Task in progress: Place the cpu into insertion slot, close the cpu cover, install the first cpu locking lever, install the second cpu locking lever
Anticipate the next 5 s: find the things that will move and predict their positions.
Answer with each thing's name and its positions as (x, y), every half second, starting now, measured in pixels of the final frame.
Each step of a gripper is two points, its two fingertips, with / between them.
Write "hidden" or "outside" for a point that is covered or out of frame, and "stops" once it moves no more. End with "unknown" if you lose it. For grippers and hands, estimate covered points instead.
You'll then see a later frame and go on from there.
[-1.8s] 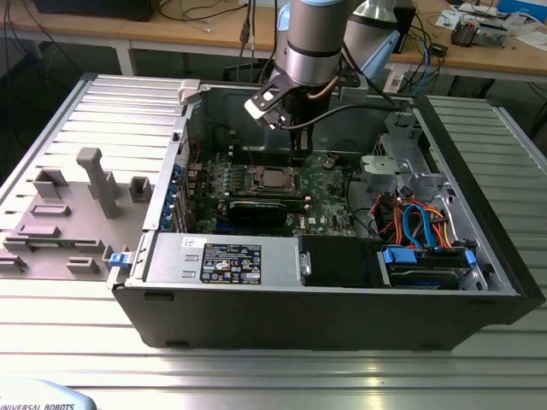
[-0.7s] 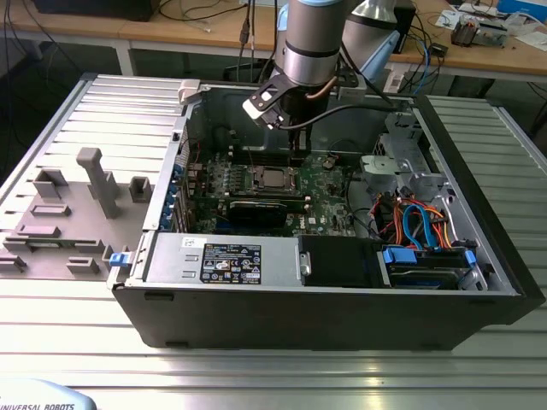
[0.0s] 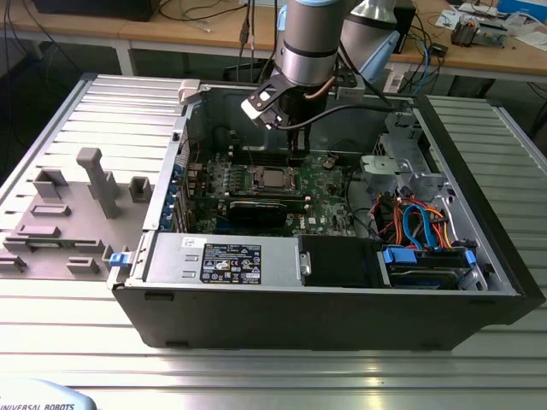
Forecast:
gripper: (292, 166)/(292, 166) (289, 166)/(289, 166) (289, 166)/(289, 166) (289, 166)/(289, 166) (287, 166)/(287, 166) (277, 168)/(277, 168) (270, 171)/(270, 170) (262, 175)/(262, 175) (260, 179)/(260, 179) stops

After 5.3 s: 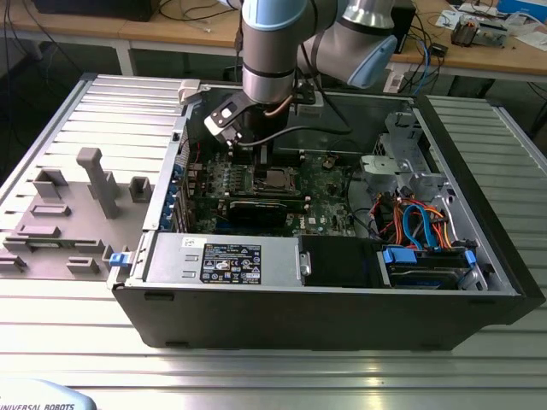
metal CPU socket cover: (260, 174) (266, 175) (272, 177) stops
gripper: (260, 177)/(260, 177) (265, 177)/(265, 177) (273, 177)/(273, 177) stops

